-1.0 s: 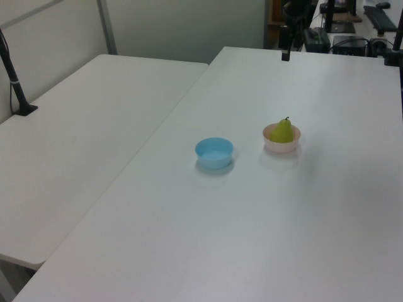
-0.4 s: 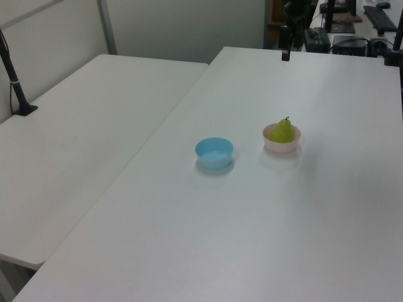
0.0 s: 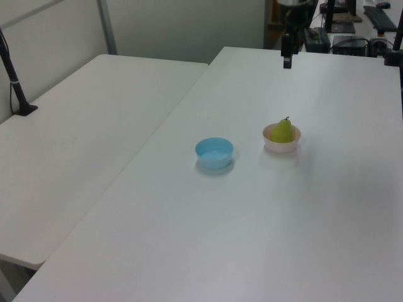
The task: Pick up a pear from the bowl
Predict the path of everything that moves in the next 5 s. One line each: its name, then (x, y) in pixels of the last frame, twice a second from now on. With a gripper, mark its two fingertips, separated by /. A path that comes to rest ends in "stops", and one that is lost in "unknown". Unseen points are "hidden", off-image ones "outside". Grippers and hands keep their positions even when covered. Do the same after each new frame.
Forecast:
green pear: (282, 133) (282, 133) (282, 133) (282, 133) (281, 130) (283, 107) (289, 97) (289, 102) (287, 107) stops
gripper: (295, 54)/(288, 67) (283, 98)/(282, 113) (282, 118)/(283, 133) (282, 129)/(283, 142) (281, 127)/(282, 139) (282, 98)/(283, 109) (293, 88)/(291, 98) (290, 98)/(288, 108) (291, 97)/(288, 109) (283, 78)/(278, 92) (290, 67)/(280, 80)

